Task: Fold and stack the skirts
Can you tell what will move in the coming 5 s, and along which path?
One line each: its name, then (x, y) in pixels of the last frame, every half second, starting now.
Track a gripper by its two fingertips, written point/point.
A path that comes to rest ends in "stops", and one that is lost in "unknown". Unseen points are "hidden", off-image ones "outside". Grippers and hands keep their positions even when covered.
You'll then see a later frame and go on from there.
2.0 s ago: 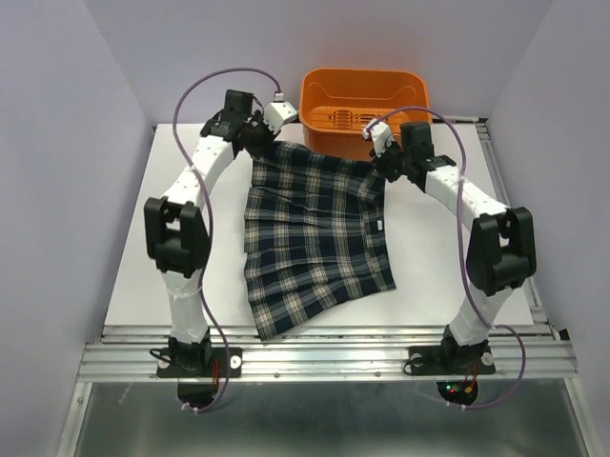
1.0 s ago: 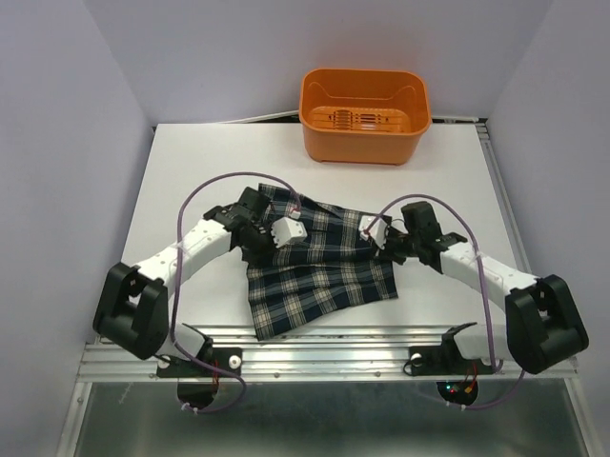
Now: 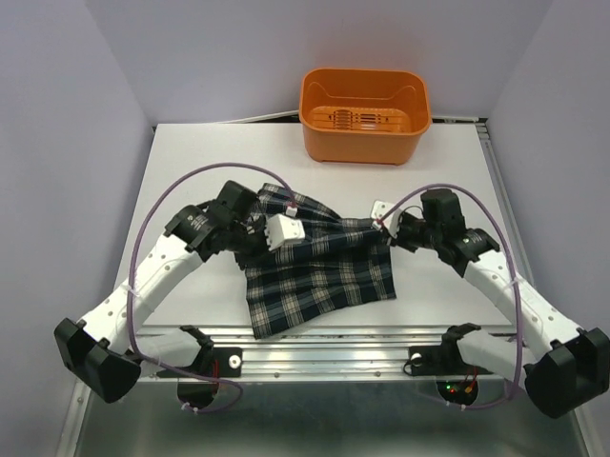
dark plaid skirt: (311, 262) (307, 271) (308, 268) (310, 247) (315, 243) (315, 243) (315, 243) (315, 243) (313, 242) (307, 242) (304, 243)
robot's left gripper: (265, 257)/(265, 257) (260, 265)/(264, 297) (270, 262)/(273, 269) (288, 212)/(289, 212) (246, 153)/(266, 160) (259, 231)/(264, 230) (267, 248)/(267, 248) (266, 244)/(266, 244) stops
robot's right gripper: (389, 233)/(389, 231) (386, 276)/(389, 256) (357, 245)/(359, 240) (355, 268)/(356, 268) (345, 241)/(345, 241) (303, 211)/(313, 204) (293, 241)/(309, 230) (285, 244)/(302, 232) (289, 233)/(289, 233) (278, 236)/(278, 236) (272, 238)/(272, 238)

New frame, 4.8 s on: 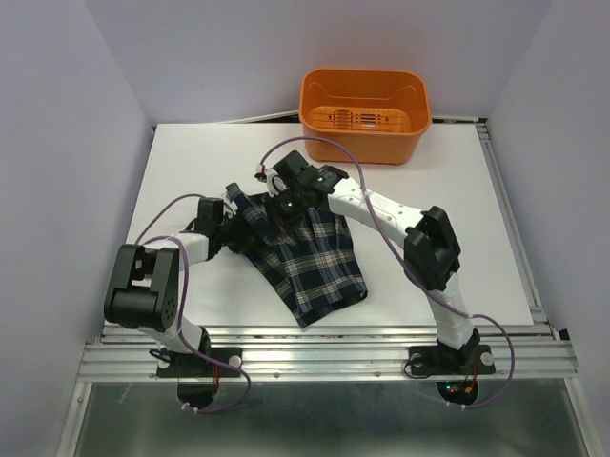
dark plaid skirt: (304, 244) (305, 242) (306, 238) (309, 235) (311, 233) (312, 232) (319, 222) (326, 212) stops
robot's left gripper: (264, 241)/(264, 241) (265, 242)/(265, 242) (264, 249)/(264, 249) (271, 232)/(271, 232) (271, 232)/(271, 232) (262, 238)/(268, 234) (280, 249)/(280, 249) (295, 246)/(295, 246) (299, 239)/(299, 239) (299, 237)/(299, 237) (290, 237)/(290, 237)
robot's right gripper: (269, 238)/(269, 238) (278, 238)/(278, 238) (288, 232)/(288, 232) (280, 226)/(280, 226) (276, 236)/(276, 236) (280, 240)/(280, 240) (290, 219)/(290, 219) (293, 197)/(306, 201) (291, 233)/(306, 232) (298, 247)/(302, 247) (299, 246)/(299, 246)

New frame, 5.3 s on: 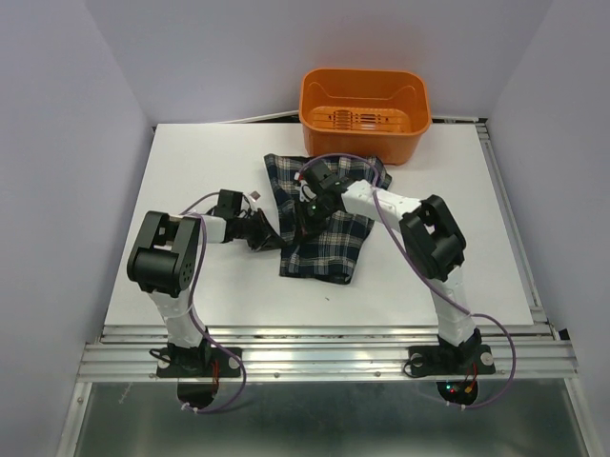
robot's left gripper: (286, 245)/(286, 245) (286, 244)/(286, 244) (272, 241)/(274, 239) (290, 242)/(290, 242) (290, 262)/(290, 262) (289, 261)/(289, 261) (286, 243)/(288, 243) (265, 232)/(272, 264) (297, 265)/(290, 294) (321, 257)/(318, 278) (316, 269)/(316, 270)
robot's right gripper: (295, 244)/(295, 244) (283, 243)/(283, 243) (283, 249)/(283, 249) (279, 246)/(283, 247) (296, 228)/(306, 230) (317, 274)/(322, 277) (320, 266)/(328, 266) (309, 237)/(316, 236) (313, 250)/(320, 249) stops

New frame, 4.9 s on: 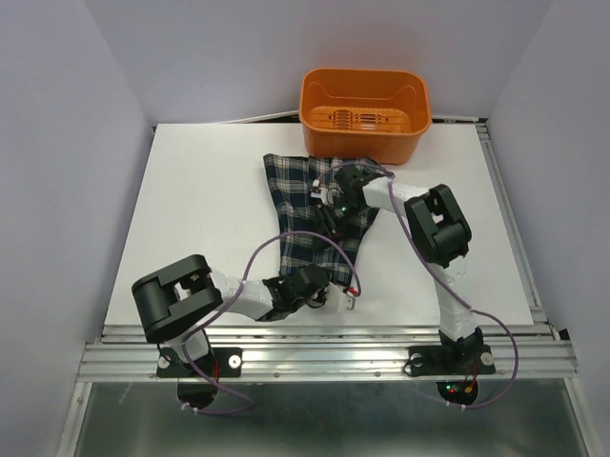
dark plaid skirt: (323, 212) (324, 222) (315, 233) (312, 256) (312, 263) (314, 267) stops
robot's left gripper: (316, 267)/(316, 268) (317, 284)/(317, 286) (325, 288)/(325, 290) (330, 286)/(330, 287) (316, 289)/(316, 291) (310, 299)/(310, 300) (314, 252)/(314, 253) (313, 235)/(313, 237) (307, 247)/(307, 249) (308, 231)/(310, 241) (301, 205)/(308, 216)
robot's right gripper: (314, 251)/(319, 251) (318, 190)/(326, 191) (309, 219)/(314, 222) (302, 266)/(307, 264) (296, 250)/(305, 245) (297, 231)/(304, 226) (300, 248)/(303, 247) (301, 254)/(303, 253) (297, 231)/(308, 229) (316, 201)/(331, 202) (330, 193)/(339, 189)

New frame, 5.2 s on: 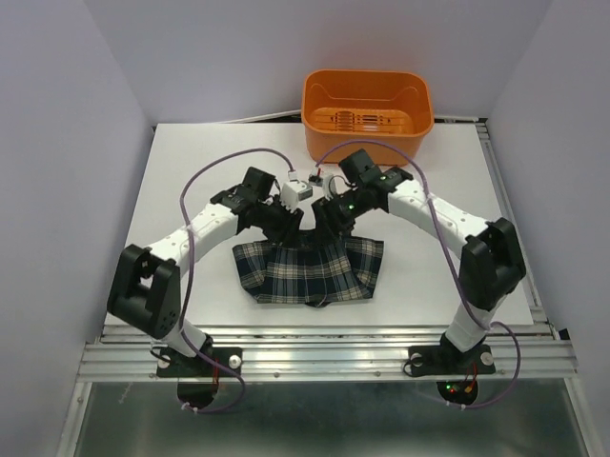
dark plaid skirt: (310, 268) (312, 261) (361, 240) (379, 238) (401, 229) (423, 220) (436, 214) (445, 209) (454, 202) stops
robot's left gripper: (294, 239)/(301, 245) (290, 243)/(301, 249) (273, 186)/(297, 205) (261, 182)/(287, 200) (253, 182)/(281, 198) (249, 186)/(277, 202) (248, 185)/(276, 202) (248, 186)/(276, 202) (246, 189)/(274, 204) (235, 167)/(263, 178) (234, 197)/(261, 208)
robot's right gripper: (315, 248)/(323, 242) (328, 261)/(339, 255) (383, 244)/(398, 234) (387, 228)/(407, 217) (384, 254)/(405, 248) (444, 244)/(466, 235) (447, 209)/(470, 199) (435, 232)/(460, 230) (446, 218)/(471, 215) (433, 162)/(461, 159) (361, 247)/(384, 238)

